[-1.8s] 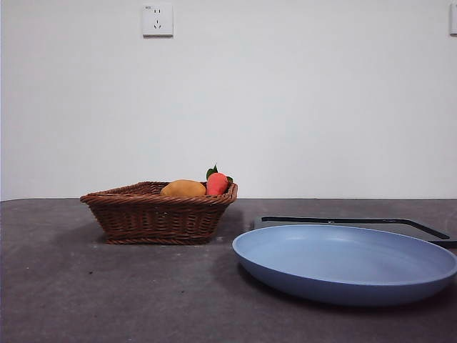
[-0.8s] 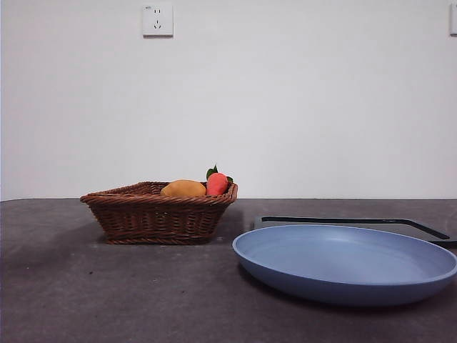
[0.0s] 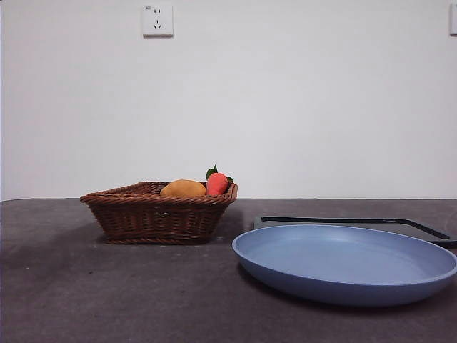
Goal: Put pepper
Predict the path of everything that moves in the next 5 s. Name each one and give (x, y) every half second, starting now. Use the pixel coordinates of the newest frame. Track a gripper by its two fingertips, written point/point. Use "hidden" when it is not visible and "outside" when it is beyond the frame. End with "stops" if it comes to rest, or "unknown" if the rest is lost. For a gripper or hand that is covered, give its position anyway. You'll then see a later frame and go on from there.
blue plate: (346, 264) (346, 264) (346, 264) (345, 246) (354, 192) (377, 97) (383, 73) (383, 73) (383, 73) (384, 74) (370, 127)
green pepper: hidden hidden hidden hidden hidden hidden hidden hidden hidden (161, 191) (199, 110)
left gripper: outside outside outside outside outside (106, 108)/(142, 94) (152, 179)/(186, 177) (149, 206)/(183, 205) (143, 213)/(172, 212) (145, 203)/(168, 204) (187, 118)/(210, 113)
right gripper: outside outside (397, 220)/(438, 240) (406, 225)/(425, 239) (426, 186)/(430, 195) (453, 106)/(456, 114) outside outside outside outside (431, 161)/(436, 168)

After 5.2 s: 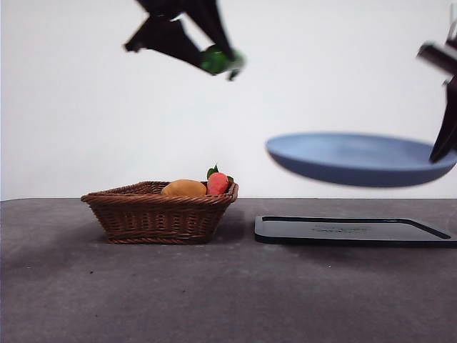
blue plate: (361, 159) (344, 191) (348, 195) (351, 190) (349, 191) (344, 213) (343, 221) stops
green pepper: (222, 61) (313, 131) (329, 183) (337, 181) (343, 186) (343, 210) (342, 216) stops
left gripper: (211, 72)/(234, 62) (294, 143)/(325, 140) (303, 165)/(334, 162) (294, 83)/(325, 69) outside outside outside outside outside outside outside
right gripper: (431, 161)/(436, 168) (414, 192)/(419, 198) (420, 193)/(425, 198) (423, 189)/(428, 194) (415, 190)/(420, 195) (403, 213)/(411, 219) (398, 219)/(412, 228) outside outside outside outside

